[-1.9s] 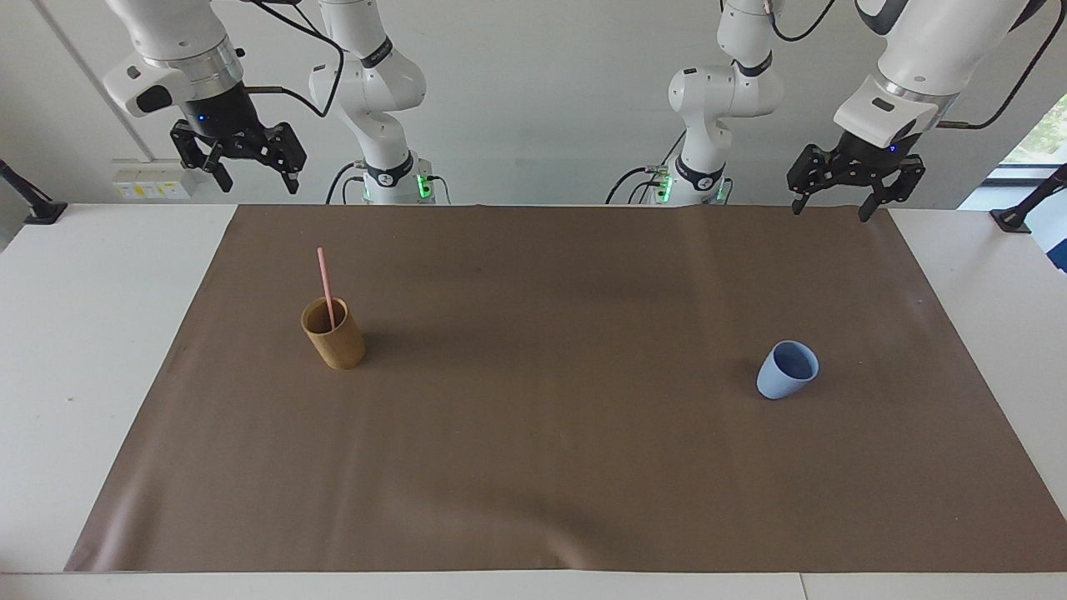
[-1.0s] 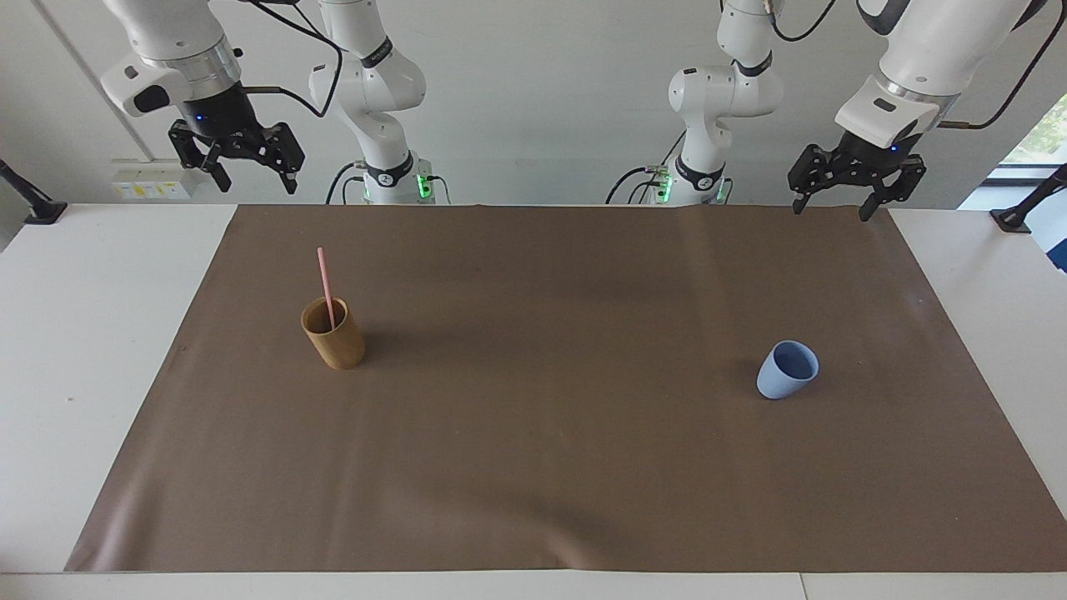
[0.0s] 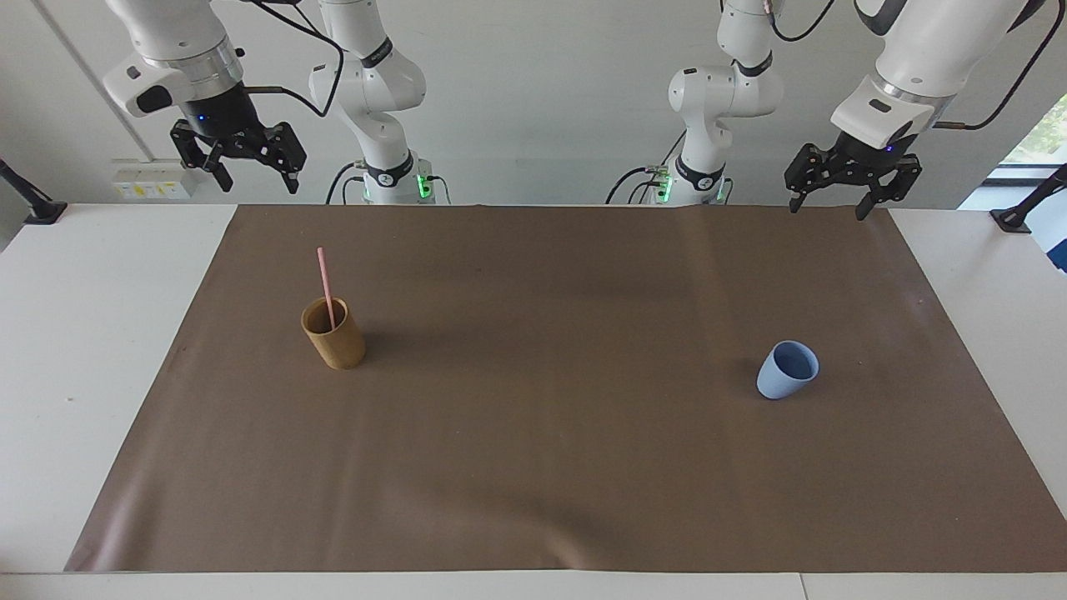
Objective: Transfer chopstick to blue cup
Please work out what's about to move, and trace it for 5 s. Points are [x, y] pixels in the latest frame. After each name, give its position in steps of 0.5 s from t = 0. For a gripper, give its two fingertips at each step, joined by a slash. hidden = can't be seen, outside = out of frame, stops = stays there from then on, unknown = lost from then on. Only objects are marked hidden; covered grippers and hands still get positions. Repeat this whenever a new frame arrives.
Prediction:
blue cup: [787, 370] [787, 370] [787, 370] [787, 370] [787, 370] [787, 370] [787, 370] [787, 370] [746, 367] [626, 343] [540, 312]
robot's left gripper: [797, 208]/[859, 214] [796, 208]/[857, 214] [803, 215]/[866, 222] [828, 254]/[890, 260] [841, 317]/[901, 324] [808, 359]/[860, 365] [793, 366]/[842, 372] [797, 371]/[813, 373] [775, 373]/[777, 373] [634, 346]/[636, 346] [554, 312]/[556, 312]

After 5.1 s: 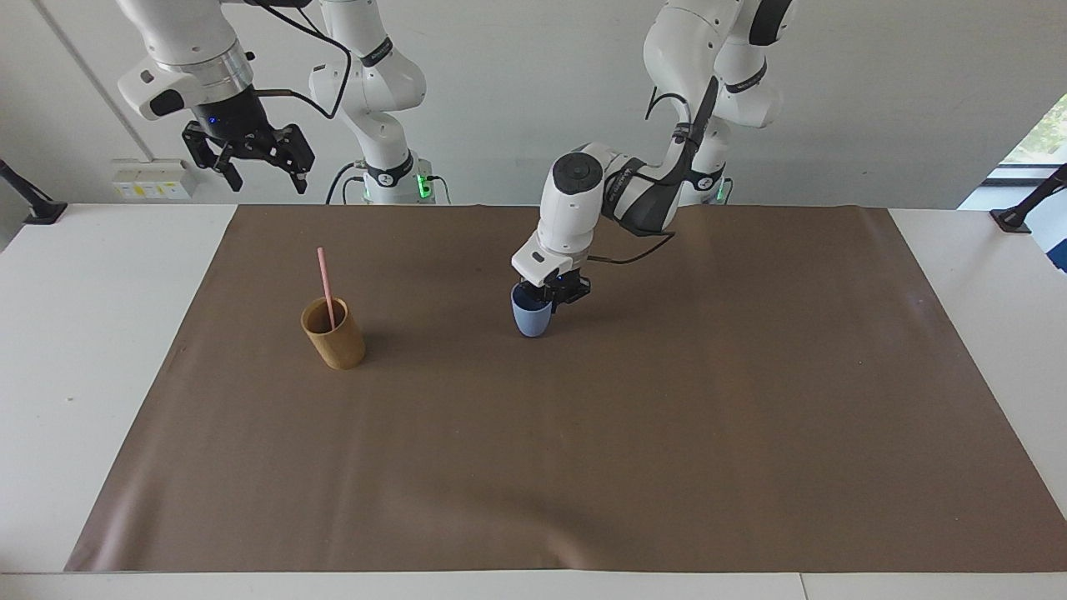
pink chopstick: [328, 305] [328, 305] [328, 305] [328, 305] [328, 305] [328, 305] [330, 305] [331, 304] [324, 285] [345, 252] [407, 236]
robot's left gripper: [547, 311]/[551, 311] [533, 302]/[573, 304] [612, 263]/[663, 267] [755, 233]/[813, 239] [825, 189]/[889, 193] stops
robot's right gripper: [241, 187]/[301, 189] [244, 189]/[303, 191] [251, 196]/[310, 198] [275, 245]/[328, 246] [293, 279]/[344, 274] [293, 262]/[341, 258] [320, 263]/[331, 262] [324, 263]/[328, 263] [310, 235]/[315, 234] [310, 181]/[314, 180] [408, 176]/[412, 176]

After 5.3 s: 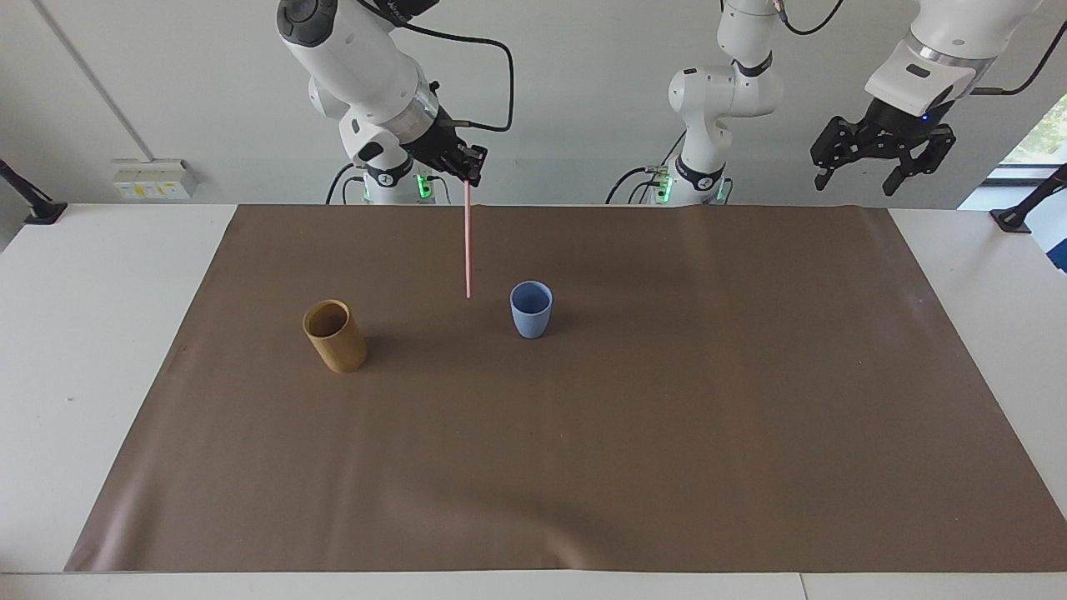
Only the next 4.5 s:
pink chopstick: [467, 238] [516, 249] [541, 269] [535, 272] [531, 278] stops
robot's right gripper: [472, 180]/[476, 181] [524, 195]/[527, 197] [552, 214]/[556, 216] [543, 220]/[547, 222] [495, 203]/[532, 216] [402, 203]/[455, 206] [326, 206]/[380, 208] [254, 208]/[310, 213] [227, 192]/[290, 197] [236, 174]/[298, 177]

